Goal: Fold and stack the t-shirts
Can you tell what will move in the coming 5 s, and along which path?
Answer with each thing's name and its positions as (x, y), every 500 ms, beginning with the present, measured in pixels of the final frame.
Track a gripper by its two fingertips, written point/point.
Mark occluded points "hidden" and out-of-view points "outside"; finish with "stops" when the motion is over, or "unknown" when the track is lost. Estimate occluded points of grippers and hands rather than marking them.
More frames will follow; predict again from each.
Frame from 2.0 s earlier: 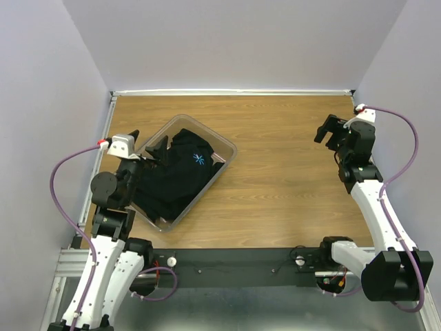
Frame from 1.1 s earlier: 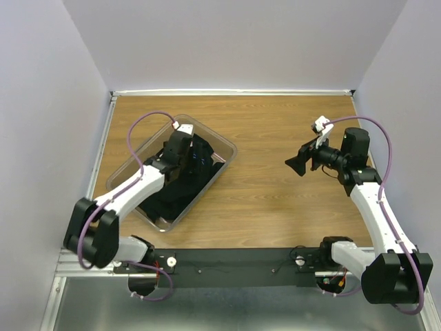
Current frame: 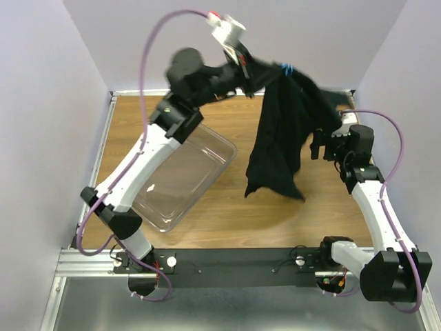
black t-shirt: (288, 128) (264, 172) stops
clear plastic bin: (172, 172) (172, 172) (172, 172) (172, 172) (164, 173) (135, 107) (124, 110) (128, 120) stops
robot's left gripper: (281, 67)/(281, 67) (272, 117)/(279, 121) (218, 140)/(240, 149) (209, 175)/(225, 183) (202, 176)/(204, 177) (172, 109)/(174, 110) (164, 115)/(165, 115) (156, 106)/(170, 108) (175, 84)/(199, 89) (227, 166)/(246, 172) (240, 154)/(256, 160)
robot's right gripper: (312, 145)/(337, 143) (316, 142)/(341, 139) (308, 145)/(331, 139) (304, 147)/(327, 139) (304, 147)/(326, 139) (301, 149)/(323, 140) (301, 149)/(322, 140) (301, 149)/(322, 140) (293, 162)/(310, 151) (296, 165)/(313, 164) (294, 161)/(300, 163)

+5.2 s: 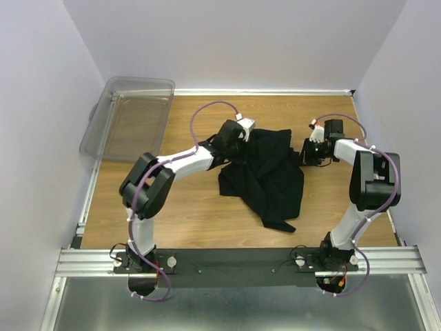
black t-shirt: (264, 174) (255, 128) (261, 146) (266, 165) (272, 183) (272, 183) (283, 169) (295, 165) (298, 182) (294, 193) (289, 200)
robot's left gripper: (247, 156)/(248, 156) (214, 120)/(214, 120) (246, 200)/(256, 207) (215, 165)/(234, 167) (237, 169)/(247, 170) (197, 149)/(217, 150) (205, 169)/(222, 169) (232, 151)/(249, 154) (268, 139)/(281, 147) (250, 173)/(259, 178) (244, 192)/(254, 196)
robot's right gripper: (296, 164)/(296, 164) (339, 102)/(339, 102) (342, 139)/(342, 139) (318, 161)/(342, 153) (285, 165)/(296, 156) (244, 164)/(249, 160) (315, 122)/(315, 122) (310, 175)/(310, 175) (297, 197)/(298, 194) (303, 161)/(321, 157) (298, 170)/(298, 170)

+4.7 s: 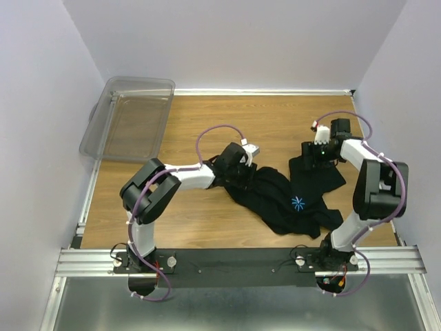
black t-shirt: (291, 197) (289, 201) (288, 200) (289, 200) (290, 194) (271, 153) (257, 165) (256, 185) stops
robot's left gripper: (248, 183)/(257, 187) (240, 194)/(249, 197) (225, 191)/(239, 194) (226, 193)/(242, 196) (242, 195)/(249, 197) (227, 190)/(227, 190) (204, 168)/(224, 173) (242, 151)/(256, 162) (269, 147)/(280, 161) (284, 150)/(289, 167) (293, 163)/(294, 180)
robot's right gripper: (299, 169)/(315, 168) (299, 159)/(299, 159) (275, 135)/(288, 128) (284, 173)/(293, 169) (287, 176)/(287, 176) (297, 75)/(297, 75) (286, 104)/(286, 104) (309, 148)/(309, 148) (337, 159)/(337, 159) (334, 159)/(334, 159) (333, 159)/(333, 159)

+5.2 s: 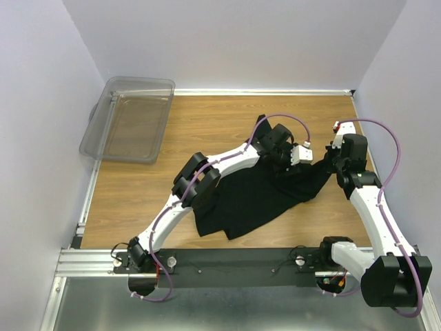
black t-shirt: (259, 185) (259, 184) (273, 168) (313, 133) (310, 151) (255, 173) (244, 171) (244, 170) (249, 175) (257, 200) (258, 202)
robot's left gripper: (291, 163)/(292, 178) (288, 170)/(288, 170) (286, 138)/(286, 138) (313, 100)/(313, 100) (242, 107)/(242, 107) (177, 150)/(179, 149) (172, 129)/(186, 126) (188, 173)/(199, 170) (219, 202)/(228, 200) (230, 252)/(240, 252) (191, 128)/(211, 127)
robot's right gripper: (333, 159)/(333, 159) (332, 159)/(332, 159) (335, 126)/(335, 126) outside (377, 11)/(377, 11) (230, 117)/(247, 110) (305, 131)/(326, 127) (303, 187)/(319, 178) (316, 190)/(318, 189) (332, 209)/(346, 195) (299, 153)/(310, 147)

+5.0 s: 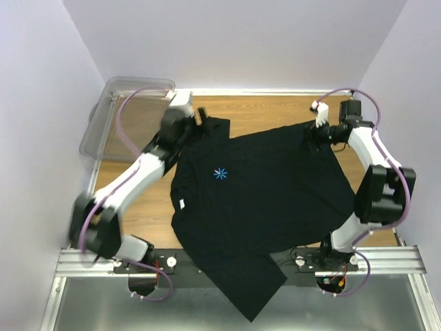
robot's left gripper: (193, 123)/(212, 122) (207, 111)/(218, 116) (210, 119)/(219, 124) (215, 120)/(219, 122) (217, 120)/(217, 120) (216, 110)/(216, 110) (216, 110)/(216, 110) (215, 109)/(215, 109) (211, 104)/(211, 104) (206, 95)/(206, 95) (203, 96)/(203, 96)
robot's right gripper: (298, 150)/(309, 143) (299, 137)/(310, 133) (300, 136)/(311, 132) (300, 136)/(311, 133) (303, 129)/(315, 126) (308, 116)/(319, 118) (310, 117)/(320, 119) (314, 120)/(316, 120) (318, 123)/(318, 123) (327, 115)/(327, 115) (330, 118)/(330, 118)

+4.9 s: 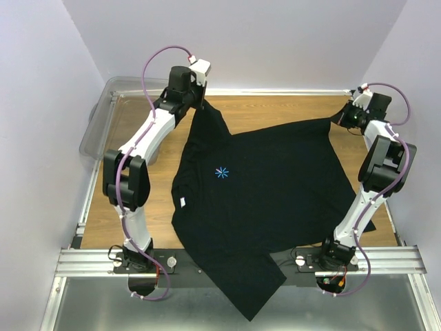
black t-shirt: (258, 199) (259, 201) (260, 203) (260, 206) (261, 208) (262, 210) (262, 211) stops
robot's left gripper: (203, 96)/(203, 96) (205, 108)/(205, 108) (206, 119)/(206, 119) (211, 136)/(211, 136) (217, 152)/(217, 152) (219, 159)/(219, 159) (221, 168)/(221, 168) (226, 178)/(226, 178) (235, 194)/(235, 194) (232, 200)/(244, 208) (194, 175)/(214, 175)
robot's right gripper: (330, 118)/(330, 118) (332, 121)/(332, 121) (338, 129)/(338, 129) (339, 134)/(339, 134) (340, 134)/(340, 134) (341, 141)/(341, 141) (342, 146)/(342, 146) (340, 145)/(346, 148) (339, 146)/(345, 148) (314, 160)/(320, 156) (263, 177)/(267, 169)

